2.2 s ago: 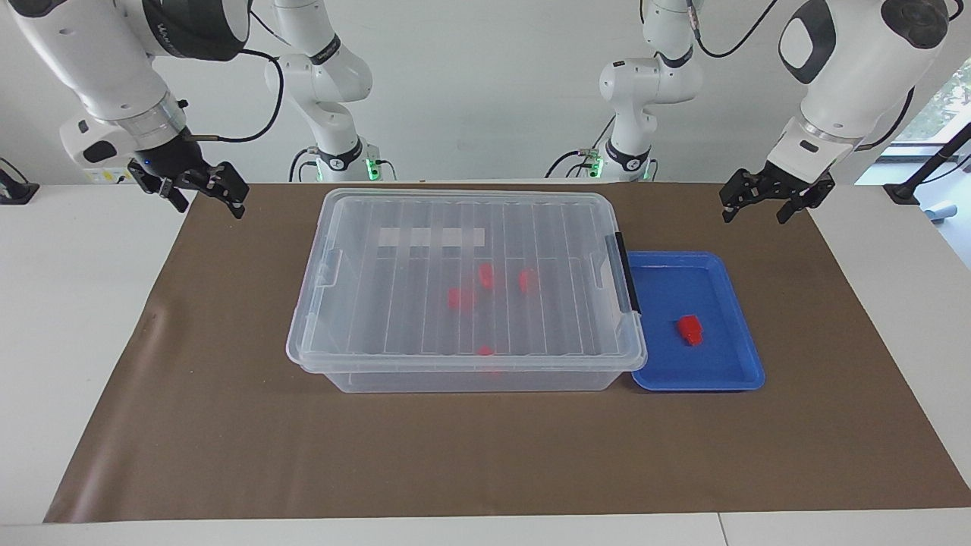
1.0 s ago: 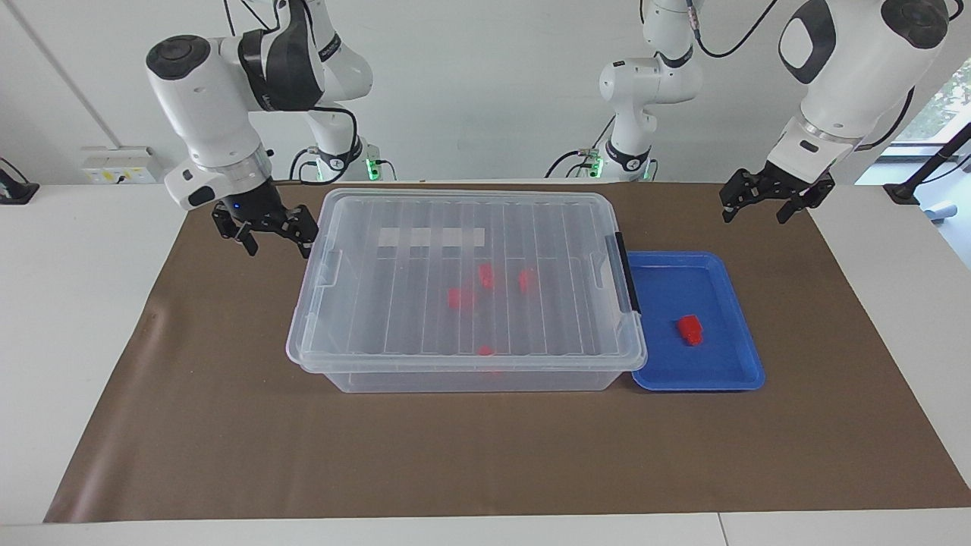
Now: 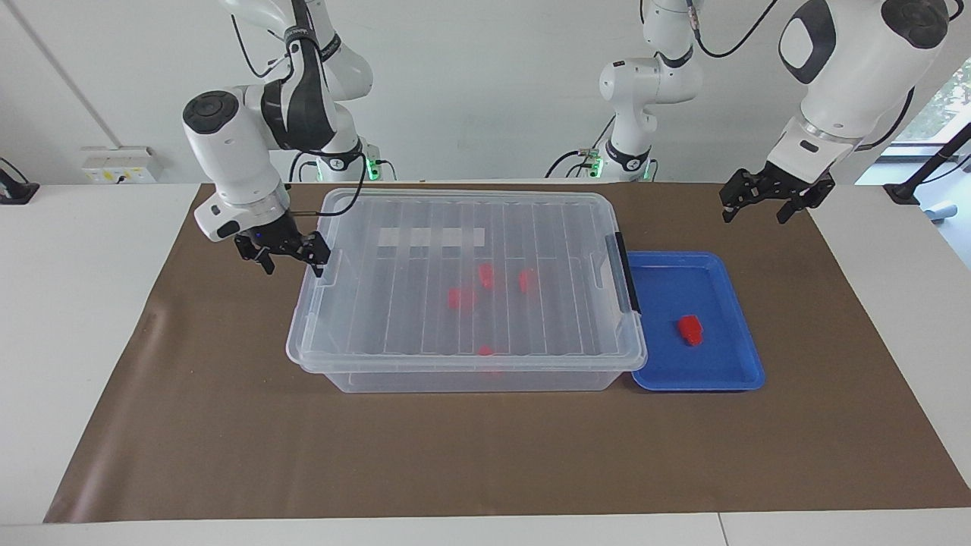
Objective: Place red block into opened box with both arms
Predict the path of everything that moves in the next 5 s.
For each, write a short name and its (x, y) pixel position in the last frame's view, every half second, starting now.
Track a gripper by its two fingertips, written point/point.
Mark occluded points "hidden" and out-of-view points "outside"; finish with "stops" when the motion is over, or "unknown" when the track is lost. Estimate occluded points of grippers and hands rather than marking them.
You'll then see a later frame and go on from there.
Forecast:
clear plastic lid: (467, 278) (455, 277) (415, 275) (366, 275) (354, 274) stops
red block: (690, 329) (690, 329) (690, 329) (690, 329) (690, 329) (690, 329) (692, 329) (702, 311) (692, 270) (607, 266) (565, 302)
robot's left gripper: (732, 217)/(783, 217) (725, 217)/(776, 218) (723, 235)/(774, 236) (703, 275)/(749, 276) (686, 307)/(728, 307) (676, 325)/(715, 322) (685, 329)/(700, 327) (697, 309)/(713, 308) (698, 265)/(716, 265) (592, 260)/(610, 262) (557, 302)/(572, 303)
robot's right gripper: (273, 271)/(318, 274) (250, 273)/(296, 274) (207, 272)/(254, 271) (173, 268)/(221, 265) (164, 266)/(212, 263) (160, 266)/(209, 263) (157, 257)/(209, 252) (189, 212)/(245, 210) (193, 204)/(248, 203) stops

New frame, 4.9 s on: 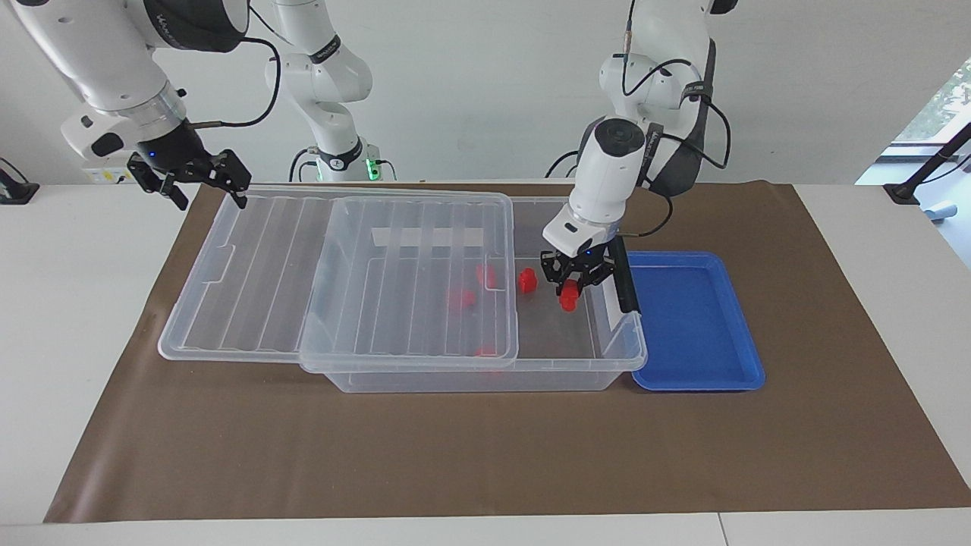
clear plastic lid: (347, 273) (347, 273) (347, 273) (347, 273) (347, 273) (347, 273) (347, 273) (349, 273) (358, 275) (388, 275) (432, 276)
red block: (569, 296) (555, 320) (555, 326) stops
robot's left gripper: (560, 294)/(576, 295) (547, 321)/(562, 321) (550, 327)/(565, 326) (540, 324)/(582, 321) (555, 287)/(600, 284) (612, 263)/(659, 258) (669, 259)/(718, 259) (710, 252)/(760, 252) (731, 216)/(783, 217) (728, 209)/(780, 209) (728, 208)/(779, 209)
robot's right gripper: (186, 205)/(241, 204) (186, 205)/(241, 204) (187, 205)/(241, 204) (186, 205)/(241, 204) (186, 205)/(241, 204) (175, 210)/(228, 208) (181, 248)/(190, 247) (185, 265)/(186, 265) (199, 270)/(200, 270) (234, 275)/(235, 275) (270, 276)/(270, 276)

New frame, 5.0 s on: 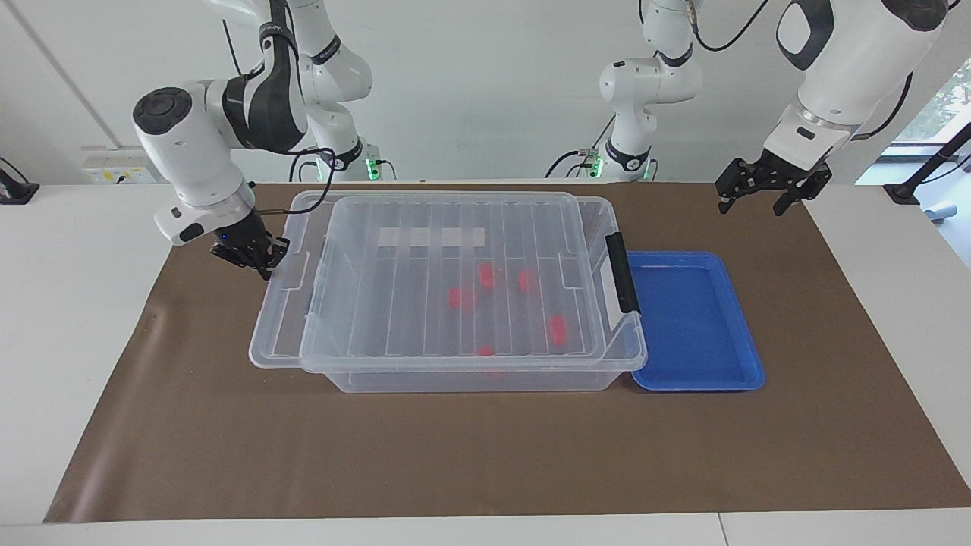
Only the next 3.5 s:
clear plastic lid: (431, 276) (448, 276) (465, 277) (473, 279) stops
robot's right gripper: (267, 276)/(268, 276) (290, 275)/(290, 275) (307, 274)/(307, 274) (300, 266)/(300, 266) (251, 212)/(252, 212) (205, 198)/(237, 201) (187, 194)/(239, 200) (185, 196)/(236, 202)

